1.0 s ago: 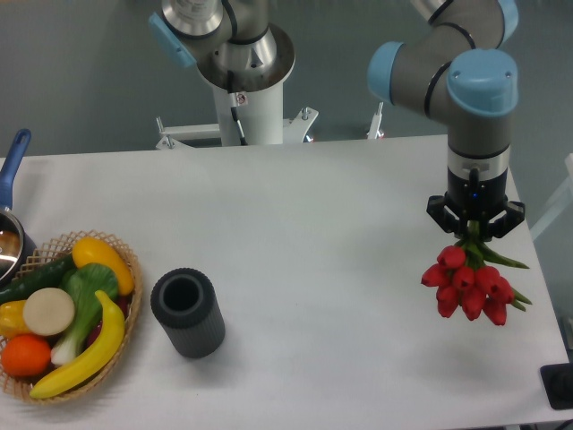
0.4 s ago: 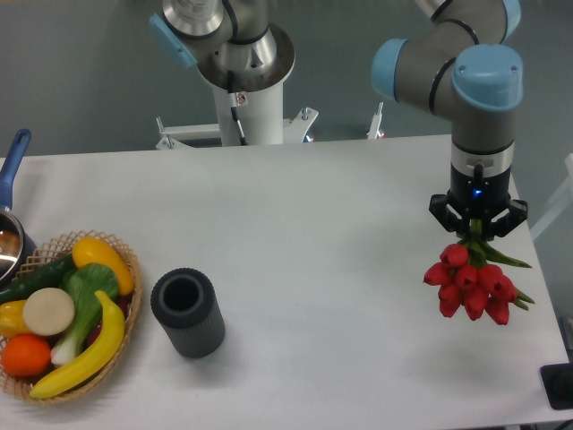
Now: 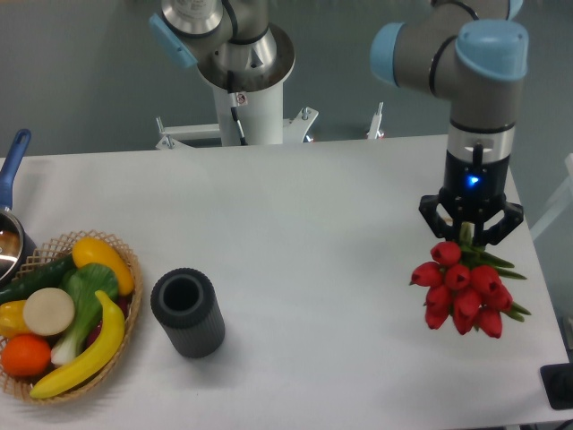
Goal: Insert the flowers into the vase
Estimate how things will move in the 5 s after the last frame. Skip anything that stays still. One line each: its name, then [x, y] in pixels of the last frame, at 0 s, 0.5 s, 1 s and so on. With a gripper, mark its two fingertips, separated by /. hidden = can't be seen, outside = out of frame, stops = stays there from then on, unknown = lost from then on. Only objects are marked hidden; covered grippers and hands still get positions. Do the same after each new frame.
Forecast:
red tulip bouquet: [466, 281] [396, 294] [257, 297] [169, 265] [140, 260] [134, 255] [137, 258] [143, 267] [149, 276] [173, 292] [173, 295]
gripper: [469, 257]/[466, 256] [387, 287]/[384, 287] [264, 302]/[261, 300] [178, 281]/[174, 276] [150, 288]/[146, 282] [143, 280]/[139, 274] [147, 284]/[143, 277] [154, 287]/[147, 275] [167, 297]/[152, 271] [206, 306]/[176, 259] [244, 291]/[206, 245]

